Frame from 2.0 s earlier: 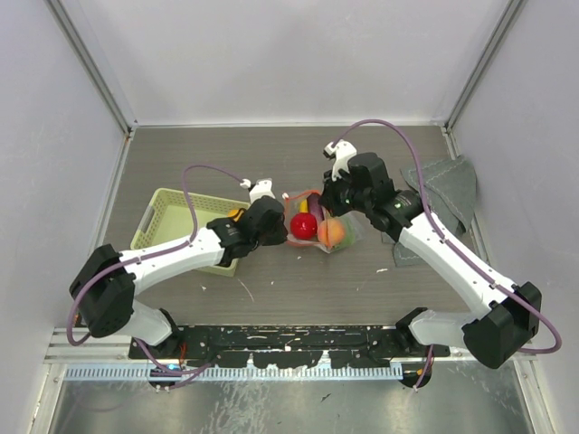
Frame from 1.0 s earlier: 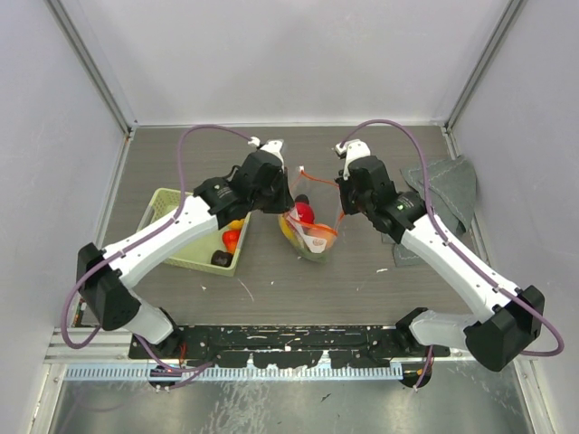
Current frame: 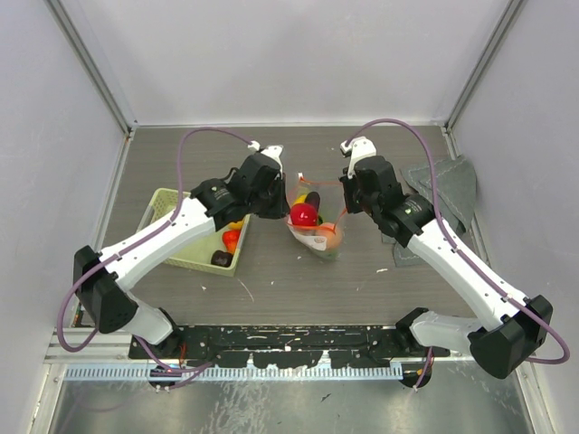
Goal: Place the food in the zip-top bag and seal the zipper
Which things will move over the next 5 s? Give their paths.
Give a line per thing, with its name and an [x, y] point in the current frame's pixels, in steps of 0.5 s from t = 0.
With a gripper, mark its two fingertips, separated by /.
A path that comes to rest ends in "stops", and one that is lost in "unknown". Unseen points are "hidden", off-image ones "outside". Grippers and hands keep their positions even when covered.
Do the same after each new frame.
clear zip-top bag with red zipper: [317, 219] [329, 221] stops
dark purple plum: [222, 259] [222, 259] [222, 259] [222, 259] [222, 259] [222, 259] [221, 250] [244, 229] [296, 230] hidden hidden
red apple: [303, 216] [316, 228] [319, 231] [319, 231] [319, 231] [319, 231] [319, 231] [319, 231] [319, 231] hidden hidden
peach: [328, 236] [345, 231] stops
robot's left gripper: [287, 209]/[288, 209] [277, 208]/[286, 209] [241, 215]/[263, 214] [198, 240]/[229, 235] [200, 258]/[229, 253] [210, 263]/[231, 260] [211, 256]/[230, 253] [232, 227]/[251, 226] [291, 226]/[308, 238] [318, 219]/[333, 236] [316, 207]/[332, 222]

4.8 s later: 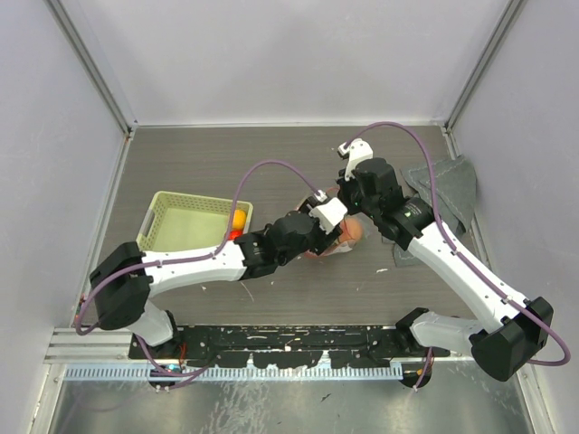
red-orange pear: [233, 241] [233, 241] [233, 241] hidden hidden [233, 241] [233, 241] [233, 242] [229, 242] [222, 232] [248, 228]
robot's left gripper: [319, 214]/[334, 230] [316, 201]/[333, 215] [313, 196]/[338, 213] [301, 196]/[330, 215] [274, 203]/[307, 220] [219, 224]/[254, 225] [204, 246]/[231, 234] [217, 247]/[238, 237] [223, 245]/[237, 239] [213, 235]/[227, 228] [237, 230]/[251, 227]

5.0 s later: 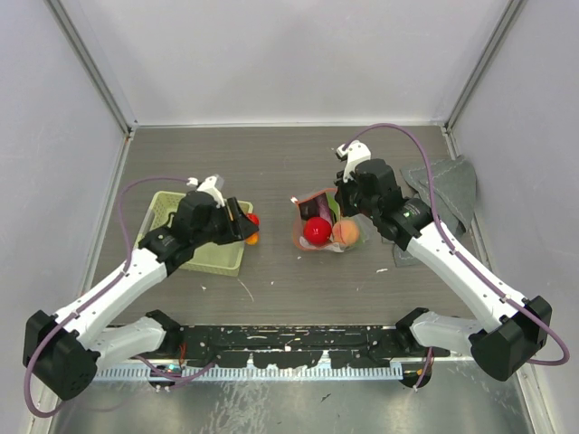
red-orange pear: [251, 228] [295, 221] [315, 214] [324, 214] [326, 210] stops
robot's left gripper: [241, 230]/[255, 227] [285, 221]/[298, 221] [306, 215]/[321, 214] [315, 217]/[330, 215] [315, 212]/[337, 210] [306, 211]/[329, 209] [271, 219]/[298, 219] [216, 226]/[247, 221] [210, 233]/[237, 224] [220, 227]/[242, 220] [217, 225]/[231, 221]

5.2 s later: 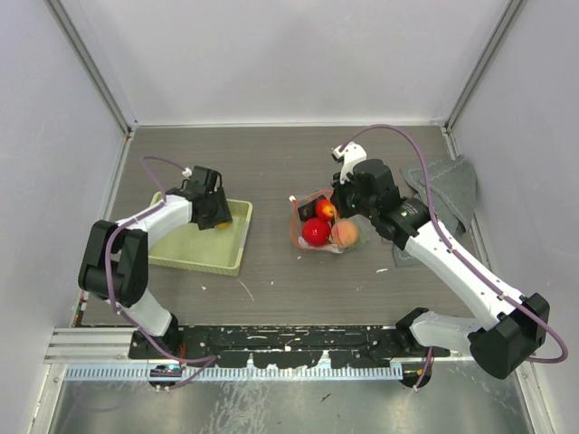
clear zip-top bag with red zipper: [327, 222] [327, 222] [327, 222] [327, 222] [327, 222] [327, 222] [327, 222] [327, 223] [327, 223] [321, 224] [311, 225]
dark purple plum: [308, 211] [308, 211] [308, 211] [308, 211] hidden hidden hidden [308, 211] [307, 211] [301, 209] [292, 207]
red-orange pear: [326, 210] [326, 210] [326, 210] [326, 210] [326, 210] [326, 210] [326, 210] [326, 210] [326, 210] [319, 211] [311, 212]
yellow-orange citrus fruit: [222, 218] [217, 210] [243, 216] [281, 221] [311, 217] [323, 222] [310, 235] [306, 238] [306, 237] [309, 236] [312, 236]
red apple: [316, 231] [316, 231] [316, 231] [316, 231] [316, 231] [316, 231] [316, 231] [316, 231] [316, 231] [310, 230] [301, 229]
peach: [345, 233] [345, 233] [345, 233] [345, 233] [345, 233] [345, 233] [344, 234] [344, 234] [344, 234] [336, 236] [326, 239]
robot's left gripper: [215, 225]/[229, 221] [211, 221]/[225, 216] [236, 225]/[250, 224] [274, 231]/[287, 234] [303, 223]/[317, 228] [314, 229]/[330, 237] [309, 225]/[332, 237] [282, 220]/[308, 228] [280, 223]/[293, 224] [295, 223]/[295, 223] [285, 214]/[286, 215]

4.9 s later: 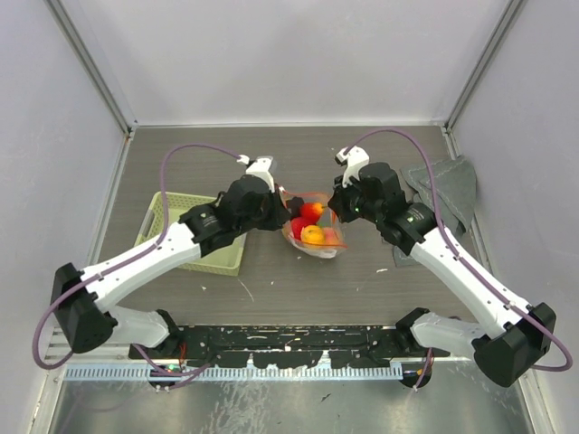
clear zip-top bag with red zipper: [313, 224] [304, 226] [295, 226] [292, 227] [291, 227] [293, 226] [294, 225] [295, 224] [296, 224] [296, 224] [293, 230]
dark purple plum: [294, 206] [284, 212] [275, 212] [272, 213] [273, 213] [272, 213] [272, 216] [275, 218] [275, 218] [275, 218] [267, 229]
red-orange pear: [312, 212] [303, 215] [293, 215] [290, 215] [291, 216] [291, 213] [292, 212] [294, 212] [294, 212] [293, 212] [289, 217]
yellow-orange citrus fruit: [312, 236] [310, 238] [301, 240] [298, 242] [297, 242] [300, 234] [306, 226] stops
red apple: [303, 229] [293, 232] [284, 231] [281, 233] [282, 233] [283, 232] [287, 232] [290, 233] [290, 233] [290, 233] [288, 240]
peach: [327, 239] [321, 242] [310, 242] [307, 243] [307, 243] hidden [315, 238] stops
robot's left gripper: [288, 214]/[289, 214] [277, 218]/[278, 218] [273, 214]/[274, 214] [275, 212]/[275, 212] [274, 211]/[275, 211] [269, 207]/[270, 207] [229, 200]/[246, 196] [232, 207]/[249, 207] [248, 199]/[259, 213] [265, 212]/[268, 225] [263, 215]/[263, 216]
robot's right gripper: [330, 204]/[330, 203] [327, 203]/[328, 202] [321, 200]/[322, 200] [313, 213]/[331, 202] [302, 258]/[317, 240] [316, 242]/[316, 241] [323, 227]/[324, 226] [326, 225]/[327, 225] [326, 228]/[327, 227] [326, 227]/[327, 226] [333, 227]/[334, 226]

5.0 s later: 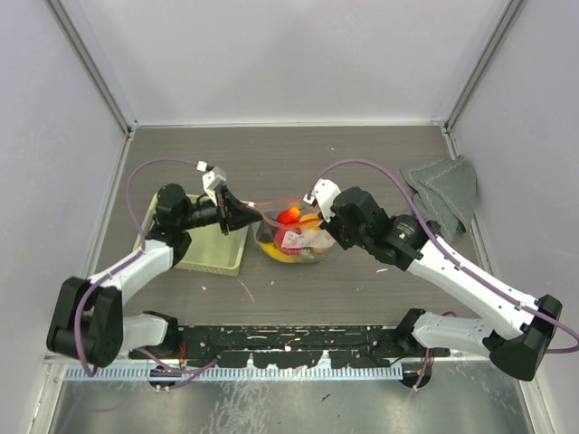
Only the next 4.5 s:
robot's left gripper: [261, 214]/[261, 215] [256, 217]/[257, 217] [253, 217]/[254, 217] [252, 215]/[252, 215] [251, 215]/[251, 215] [250, 210]/[260, 219] [257, 209]/[263, 216] [256, 206]/[260, 208] [251, 206]/[258, 206] [260, 213]/[264, 215]
robot's right gripper: [335, 227]/[335, 227] [340, 225]/[340, 224] [334, 228]/[342, 222] [314, 234]/[331, 215] [326, 224]/[326, 223] stops

